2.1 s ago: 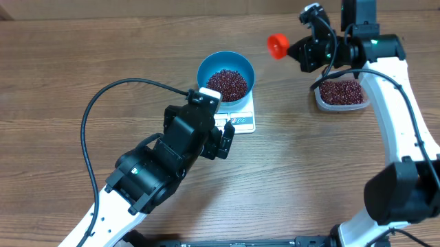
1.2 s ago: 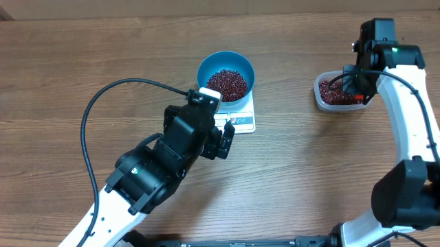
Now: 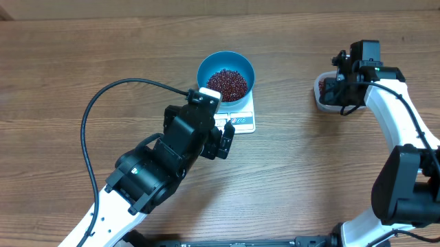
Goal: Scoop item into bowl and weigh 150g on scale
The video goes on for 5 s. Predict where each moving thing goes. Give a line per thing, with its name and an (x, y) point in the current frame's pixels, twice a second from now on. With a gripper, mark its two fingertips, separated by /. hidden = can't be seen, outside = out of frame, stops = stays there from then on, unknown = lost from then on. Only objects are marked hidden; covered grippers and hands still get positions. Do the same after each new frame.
orange measuring scoop: hidden (329, 87) (334, 90) (336, 92) (335, 91) (333, 91) (339, 91) (338, 88) (335, 82) (316, 72) (277, 67)
robot's right gripper: (325, 97)/(325, 97) (324, 96)/(324, 96) (333, 94)/(333, 94) (336, 97)/(336, 97) (332, 96)/(332, 96) (335, 96)/(335, 96) (345, 95)/(345, 95) (347, 94)/(347, 94) (344, 89)/(344, 89) (333, 81)/(333, 81) (289, 75)/(289, 75)

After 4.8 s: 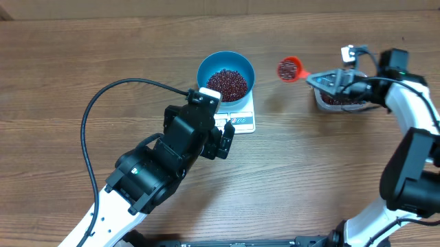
orange measuring scoop: (293, 70) (256, 63) (239, 63) (239, 62) (239, 62) stops
robot's right gripper: (306, 79)/(306, 79) (269, 69)/(269, 69) (251, 70)/(251, 70) (251, 69)/(251, 69) (252, 70)/(252, 70) stops

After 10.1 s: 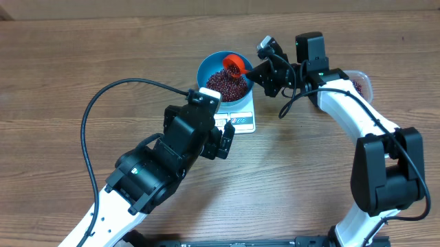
orange measuring scoop: (236, 67) (235, 67) (235, 67) (235, 67) (234, 68) (233, 71) (250, 64) (295, 62) (331, 73) (353, 85) (362, 90)
robot's right gripper: (248, 74)/(248, 74) (247, 75)/(247, 75) (247, 75)/(247, 75) (247, 75)/(247, 75) (247, 75)/(247, 75) (243, 77)/(243, 77) (262, 69)/(262, 69) (308, 71)/(308, 71) (344, 82)/(344, 82) (360, 94)/(360, 94) (361, 94)/(361, 94)

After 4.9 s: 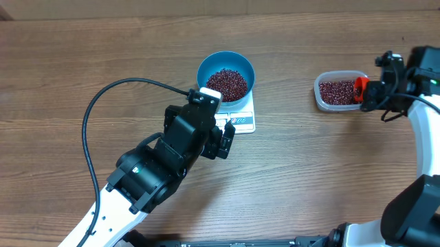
orange measuring scoop: (362, 90) hidden hidden (284, 47) (251, 64) (238, 69) (229, 70) (229, 75) (230, 80) (221, 85) (219, 81)
robot's right gripper: (364, 95)/(364, 95) (354, 88)/(354, 88) (342, 79)/(342, 79) (288, 61)/(288, 61) (258, 73)/(258, 73) (246, 77)/(246, 77) (239, 78)/(239, 78) (242, 82)/(242, 82) (241, 88)/(241, 88) (230, 93)/(230, 93) (230, 87)/(230, 87)

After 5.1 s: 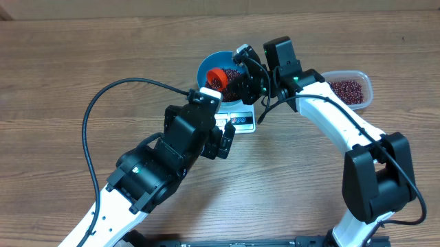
orange measuring scoop: (219, 80) (221, 75) (228, 72) (231, 75) (235, 71) stops
robot's right gripper: (230, 86)/(230, 86) (232, 81)/(232, 81) (238, 79)/(238, 79) (242, 81)/(242, 81) (245, 77)/(245, 77) (244, 78)/(244, 78) (244, 78)/(244, 78) (244, 78)/(244, 78) (244, 78)/(244, 78) (243, 81)/(243, 81) (243, 77)/(243, 77)

